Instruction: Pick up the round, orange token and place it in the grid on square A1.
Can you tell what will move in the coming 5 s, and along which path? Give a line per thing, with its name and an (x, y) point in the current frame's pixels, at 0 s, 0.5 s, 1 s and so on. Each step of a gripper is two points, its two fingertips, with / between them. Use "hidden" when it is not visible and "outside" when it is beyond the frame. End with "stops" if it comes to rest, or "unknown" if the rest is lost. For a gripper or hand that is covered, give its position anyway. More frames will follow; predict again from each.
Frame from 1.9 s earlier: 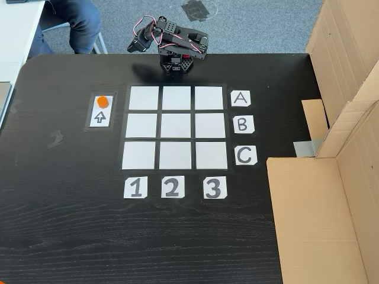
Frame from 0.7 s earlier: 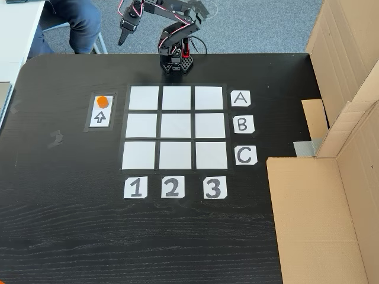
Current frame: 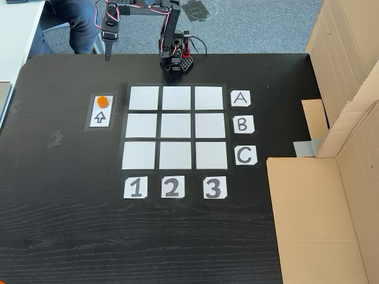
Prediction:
round orange token: (102, 102) (102, 102) (102, 102) (102, 102) (102, 102) (102, 102) (102, 102) (102, 101) (99, 99) (95, 83) (98, 55)
gripper: (108, 49)/(107, 60) (97, 64)/(97, 77) (96, 77)/(99, 92) (93, 85)/(97, 100) (96, 92)/(102, 107) (100, 95)/(105, 110) (101, 98)/(107, 111) (101, 99)/(105, 109) (102, 100)/(104, 105) (87, 81)/(89, 87) (99, 49)/(101, 55)

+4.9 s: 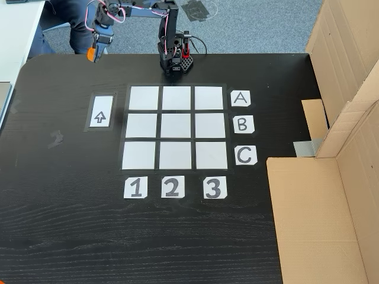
round orange token: (92, 55) (122, 57) (143, 75) (144, 85) (143, 92) stops
gripper: (94, 53)/(95, 59) (122, 56)/(124, 62) (143, 74)/(147, 78) (143, 84)/(148, 89) (142, 92)/(146, 96) (141, 92)/(146, 97) (141, 93)/(145, 98) (141, 93)/(146, 98) (142, 93)/(151, 103) (113, 80)/(119, 91) (103, 33)/(103, 44)

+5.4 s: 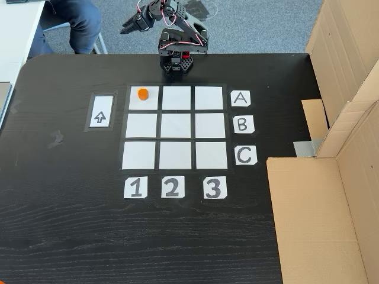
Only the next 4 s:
gripper: (123, 28)/(121, 33) (127, 40)/(125, 43) (127, 46)/(127, 46) (128, 50)/(128, 50) stops

